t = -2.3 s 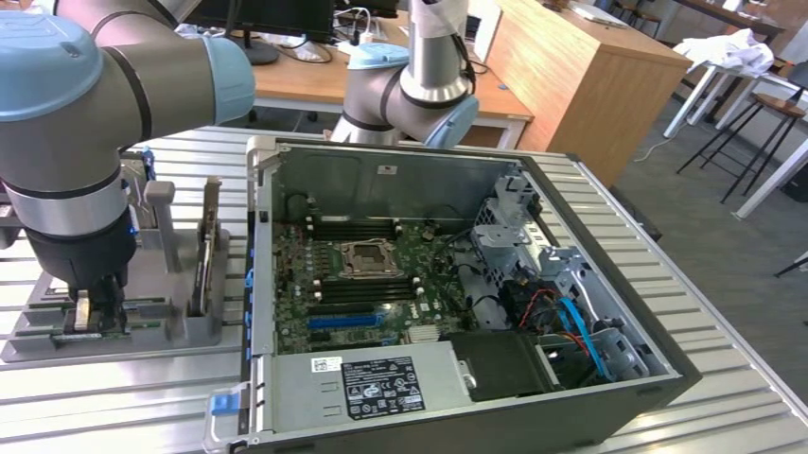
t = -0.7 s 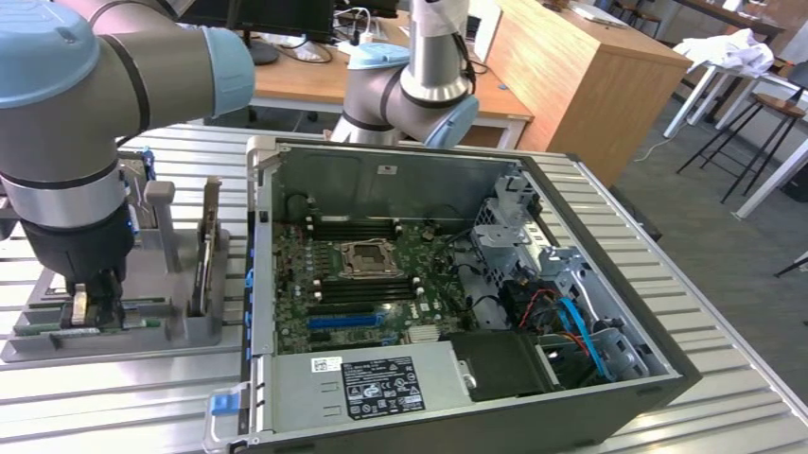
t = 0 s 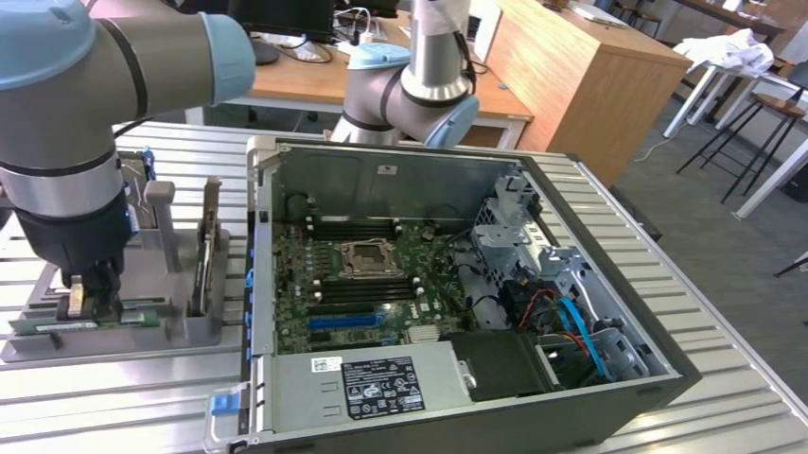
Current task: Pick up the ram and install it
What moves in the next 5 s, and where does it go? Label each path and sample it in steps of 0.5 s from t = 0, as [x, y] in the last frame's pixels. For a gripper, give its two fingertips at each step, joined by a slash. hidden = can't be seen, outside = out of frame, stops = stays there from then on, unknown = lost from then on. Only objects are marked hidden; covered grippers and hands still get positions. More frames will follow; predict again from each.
green RAM stick: [85, 323] [82, 317] [80, 310] [78, 304] [75, 298] [73, 292] [70, 286] [67, 279] [64, 271] [62, 263] [60, 256]
gripper: [110, 317]/[110, 318] [109, 312]/[108, 313] [107, 307]/[106, 308] [104, 300]/[104, 301] [102, 294]/[101, 295] [99, 287]/[99, 288] [97, 280]/[96, 281] [94, 273]/[94, 275] [92, 266]/[91, 267] [89, 259]/[88, 260] [86, 252]/[86, 253]

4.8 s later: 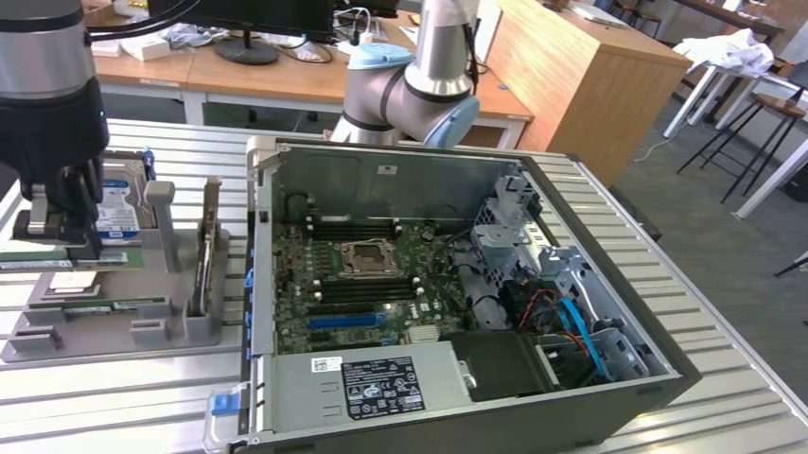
green RAM stick: [61, 259] [58, 252] [56, 245] [54, 239] [51, 232] [49, 226] [46, 219] [43, 212] [41, 205] [38, 197] [35, 190]
gripper: [87, 255]/[87, 256] [85, 248]/[84, 249] [82, 241]/[81, 242] [79, 233]/[79, 235] [76, 227]/[76, 228] [74, 220]/[73, 221] [71, 212]/[70, 213] [68, 205]/[68, 206] [65, 198]/[65, 199] [63, 191]/[62, 192] [60, 183]/[59, 184]

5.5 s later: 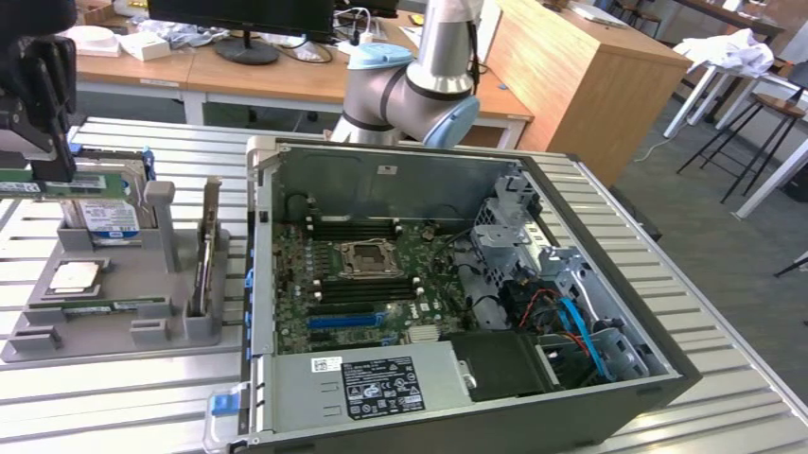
green RAM stick: [32, 184] [31, 182] [33, 180] [39, 180] [50, 180] [63, 181] [75, 181] [87, 182] [99, 182] [112, 182] [124, 183]
gripper: [57, 176]/[57, 177] [55, 172]/[55, 173] [55, 172]/[55, 173] [61, 172]/[60, 173] [74, 172]/[73, 173] [87, 173]/[86, 174] [99, 173]/[99, 174] [113, 174]/[113, 175] [127, 174]/[127, 175] [140, 175]/[140, 176] [153, 175]/[153, 176]

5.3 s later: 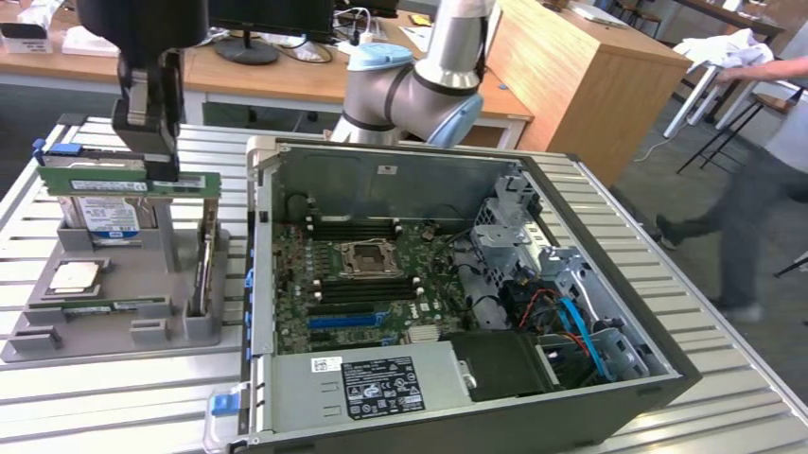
green RAM stick: [131, 183] [147, 183] [163, 184] [179, 184] [197, 185] [212, 186] [227, 187] [243, 187] [258, 187] [274, 188] [290, 188]
gripper: [162, 176]/[161, 177] [176, 176]/[176, 177] [192, 177]/[192, 178] [209, 178]/[209, 178] [225, 178]/[225, 179] [240, 179]/[240, 180] [255, 179]/[255, 180] [270, 180]/[270, 181] [284, 180]/[284, 181] [299, 181]/[299, 182] [314, 182]/[314, 182]

